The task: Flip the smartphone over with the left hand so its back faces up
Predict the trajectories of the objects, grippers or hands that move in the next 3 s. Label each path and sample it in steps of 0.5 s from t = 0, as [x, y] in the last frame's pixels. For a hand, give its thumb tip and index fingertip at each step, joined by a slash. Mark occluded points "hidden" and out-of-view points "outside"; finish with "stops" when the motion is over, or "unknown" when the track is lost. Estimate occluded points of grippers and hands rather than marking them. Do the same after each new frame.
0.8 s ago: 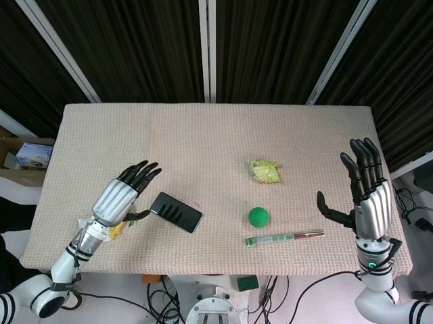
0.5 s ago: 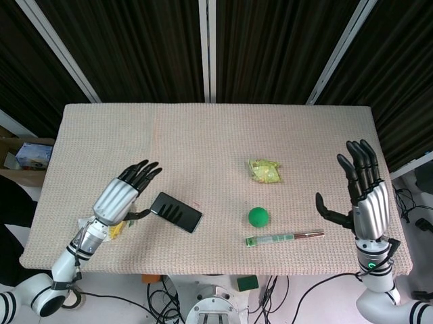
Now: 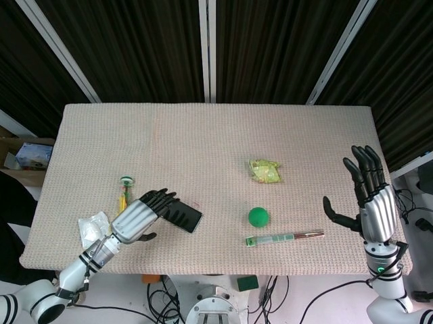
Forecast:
smartphone with black screen and blue back: [176, 212] [176, 212] [176, 212] [176, 212] [176, 209] [184, 201] [190, 195]
left robot hand: [156, 235]/[179, 200] [166, 229]/[189, 203] [171, 225]/[187, 208] [174, 222]/[187, 209] [177, 212]/[186, 202] [183, 205]/[196, 191] [171, 200]/[187, 171]
right robot hand: [325, 197]/[344, 159] [342, 198]/[365, 158] [343, 198]/[366, 158] [342, 198]/[363, 158] [343, 198]/[364, 158] [348, 197]/[369, 157] [351, 201]/[372, 162]

